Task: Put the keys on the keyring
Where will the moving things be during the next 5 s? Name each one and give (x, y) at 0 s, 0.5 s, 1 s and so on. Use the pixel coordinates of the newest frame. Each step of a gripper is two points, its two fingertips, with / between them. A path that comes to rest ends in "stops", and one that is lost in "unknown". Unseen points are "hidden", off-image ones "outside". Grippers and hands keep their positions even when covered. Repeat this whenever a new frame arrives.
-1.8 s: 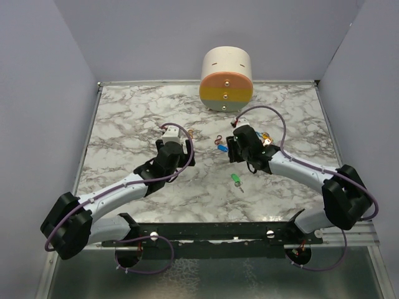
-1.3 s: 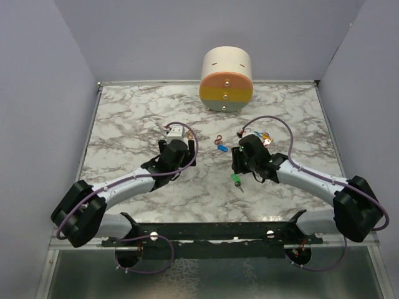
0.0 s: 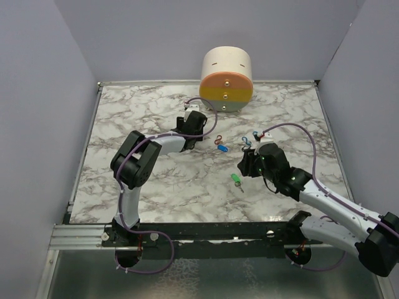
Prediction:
key with green tag: (237, 181) (237, 181) (237, 181) (237, 181) (237, 181) (237, 181) (236, 181) (234, 180) (228, 178) (222, 177) (222, 177)
orange S-shaped keyring clip: hidden hidden hidden hidden (191, 144) (190, 150) (189, 152) (187, 152) (186, 152) (184, 154) (182, 155)
robot's left gripper: (183, 133)/(196, 133) (186, 133)/(193, 134) (189, 134)/(189, 134) (187, 136)/(187, 136) (188, 146)/(188, 146) (189, 154)/(189, 154) (188, 155)/(188, 155) (187, 155)/(187, 155) (185, 155)/(186, 155) (182, 156)/(182, 156) (181, 157)/(181, 157)
robot's right gripper: (238, 165)/(247, 163) (238, 165)/(247, 163) (238, 166)/(247, 164) (238, 174)/(247, 172) (238, 178)/(247, 176) (236, 182)/(245, 180) (234, 184)/(243, 183) (233, 184)/(242, 184) (225, 179)/(233, 178) (213, 165)/(221, 164) (222, 167)/(229, 166)

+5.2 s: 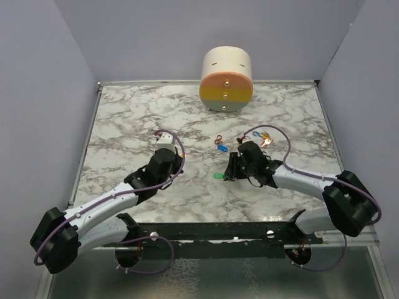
key with green tag: (222, 177) (222, 177) (222, 177) (221, 177) (221, 178) (222, 177) (223, 167) (220, 160) (217, 158) stops
orange S-shaped keyring clip: (181, 156) (181, 156) (181, 156) (181, 156) (181, 156) (182, 156) (184, 156) (194, 153) (206, 151) (210, 151) (213, 151)
robot's left gripper: (181, 158)/(181, 158) (181, 158)/(182, 158) (181, 158)/(181, 158) (181, 158)/(181, 158) (181, 159)/(181, 159) (181, 159)/(181, 159) (182, 159)/(183, 159) (192, 154)/(193, 154) (205, 152)/(205, 152) (208, 154)/(208, 154) (211, 153)/(211, 153)
robot's right gripper: (225, 173)/(232, 172) (226, 175)/(232, 175) (223, 175)/(229, 175) (222, 175)/(227, 175) (224, 175)/(226, 175) (225, 174)/(226, 174) (223, 163)/(224, 163) (221, 153)/(222, 153) stops

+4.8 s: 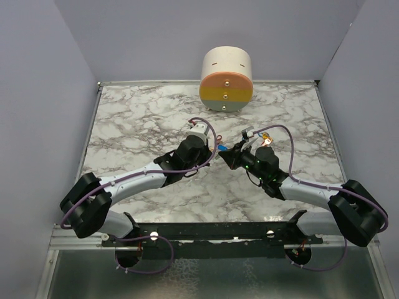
key with green tag: (218, 157) (218, 157) (218, 156) (218, 156) (218, 156) (218, 156) (220, 155) (215, 151) (199, 139) (187, 132) (186, 136)
orange S-shaped keyring clip: (213, 151) (214, 150) (215, 150) (216, 150) (215, 151) (215, 151) (218, 154) (215, 152) (201, 141) (190, 133) (189, 134)
robot's left gripper: (210, 153)/(211, 153) (211, 154)/(211, 154) (213, 152)/(213, 152) (214, 153)/(214, 153) (213, 154)/(214, 154) (213, 154)/(214, 154) (205, 152)/(218, 156) (182, 153)/(203, 155) (168, 160)/(189, 160) (161, 162)/(184, 162) (161, 162)/(183, 162)
robot's right gripper: (219, 152)/(219, 152) (218, 153)/(219, 152) (218, 153)/(219, 153) (218, 153)/(219, 152) (219, 152)/(220, 151) (221, 151)/(222, 150) (223, 150)/(223, 150) (219, 147)/(220, 146) (198, 137)/(199, 137) (185, 124)/(186, 124) (187, 134)/(193, 132)

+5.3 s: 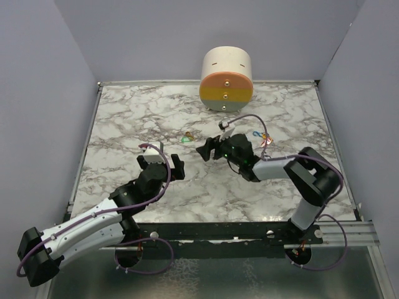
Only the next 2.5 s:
robot's left gripper: (160, 162)/(183, 162) (160, 161)/(182, 161) (159, 162)/(181, 161) (157, 164)/(179, 162) (152, 167)/(174, 163) (151, 166)/(172, 162)
robot's right gripper: (196, 149)/(209, 143) (210, 177)/(222, 166) (219, 187)/(231, 174) (222, 183)/(234, 171) stops

